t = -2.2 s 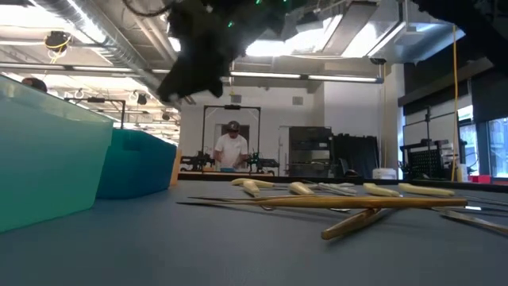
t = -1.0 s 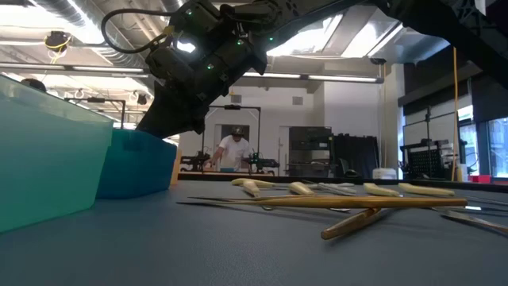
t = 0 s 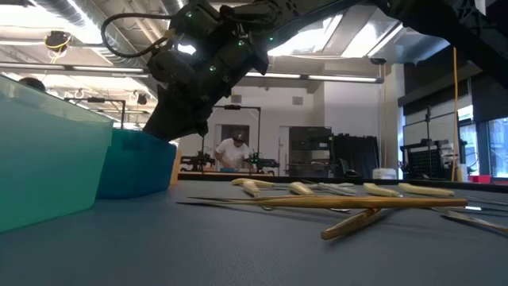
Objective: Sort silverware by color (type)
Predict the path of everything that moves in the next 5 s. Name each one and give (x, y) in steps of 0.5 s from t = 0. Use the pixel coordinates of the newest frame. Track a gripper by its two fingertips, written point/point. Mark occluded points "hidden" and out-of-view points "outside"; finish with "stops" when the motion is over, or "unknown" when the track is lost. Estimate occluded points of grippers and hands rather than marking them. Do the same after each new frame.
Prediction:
robot's left gripper: outside outside outside outside outside outside outside (316, 51)/(319, 34) (314, 134)/(316, 128) (308, 171)/(310, 170) (305, 191)/(306, 192)
robot's right gripper: (144, 139)/(147, 142) (175, 77)/(177, 82) (251, 19)/(249, 25) (325, 12)/(323, 17) (363, 52)/(361, 57) (368, 97)/(366, 101) stops

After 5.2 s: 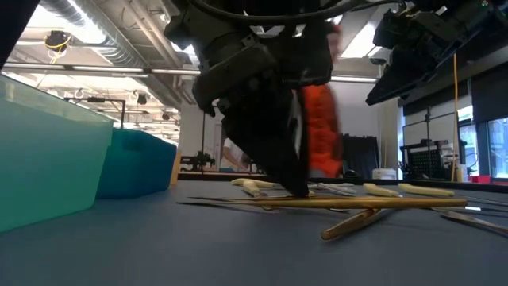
gold-handled knife: (311, 201) (311, 201) (308, 200) (303, 200) (312, 195) (333, 159) (338, 102) (317, 34) hidden hidden hidden
robot's left gripper: (305, 195)/(303, 196) (303, 201)/(301, 204) (302, 202)/(302, 203) (303, 202)/(302, 202) (306, 200)/(305, 200) (338, 153)/(338, 153) (345, 100)/(345, 99) (320, 48)/(321, 46) outside outside outside

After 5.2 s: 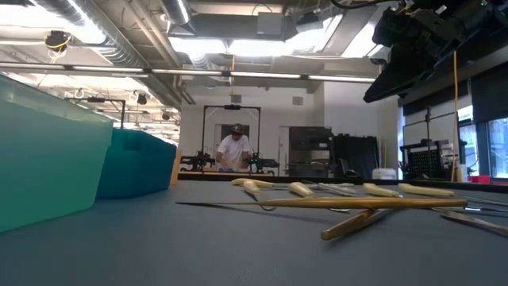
robot's left gripper: outside outside outside outside outside outside outside (21, 69)/(3, 52) (142, 76)/(135, 62) (220, 60)/(217, 45) (277, 22)/(277, 3)

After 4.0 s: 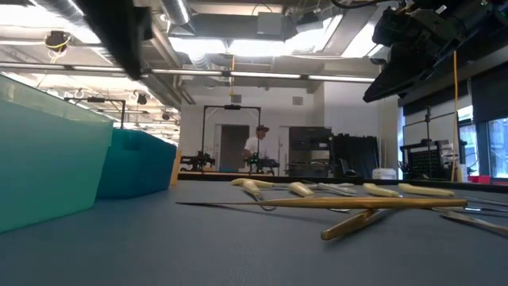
robot's left gripper: (142, 76)/(135, 62) (220, 60)/(217, 45) (277, 22)/(277, 3) (298, 20)/(300, 1) (309, 103)/(312, 95) (302, 172)/(304, 173) (324, 194)/(328, 196) (320, 211)/(324, 216) stops

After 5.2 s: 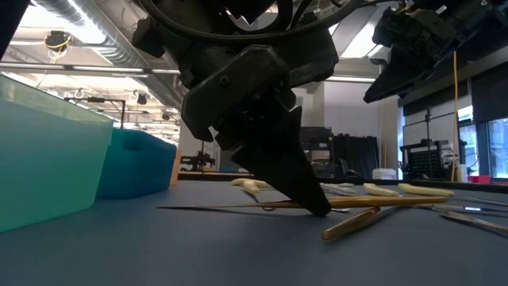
gold-handled knife: (313, 203) (316, 176) (287, 80) (183, 7) (113, 4) (82, 11) hidden hidden hidden hidden hidden
robot's left gripper: (320, 215)/(321, 216) (327, 179)/(327, 179) (302, 79)/(302, 77) (186, 9)/(185, 5) outside outside outside outside outside outside outside

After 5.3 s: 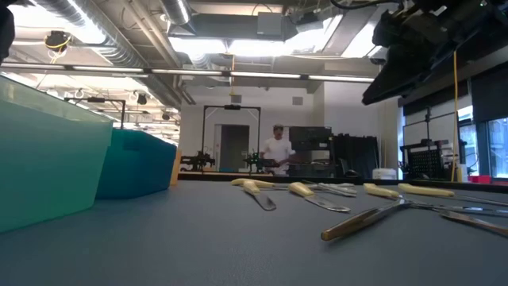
robot's left gripper: outside outside outside (116, 77)/(109, 52) (199, 84)/(201, 65) (225, 91)/(230, 76) (234, 88)/(240, 74) stops
robot's right gripper: (363, 98)/(363, 102) (362, 97)/(362, 104) (362, 97)/(362, 104) (368, 94)/(370, 101) (404, 110)/(412, 116) (424, 145)/(436, 148) (419, 168)/(432, 169) (422, 190)/(434, 188) (420, 194)/(432, 192) (424, 199)/(432, 198) (424, 198)/(426, 198)

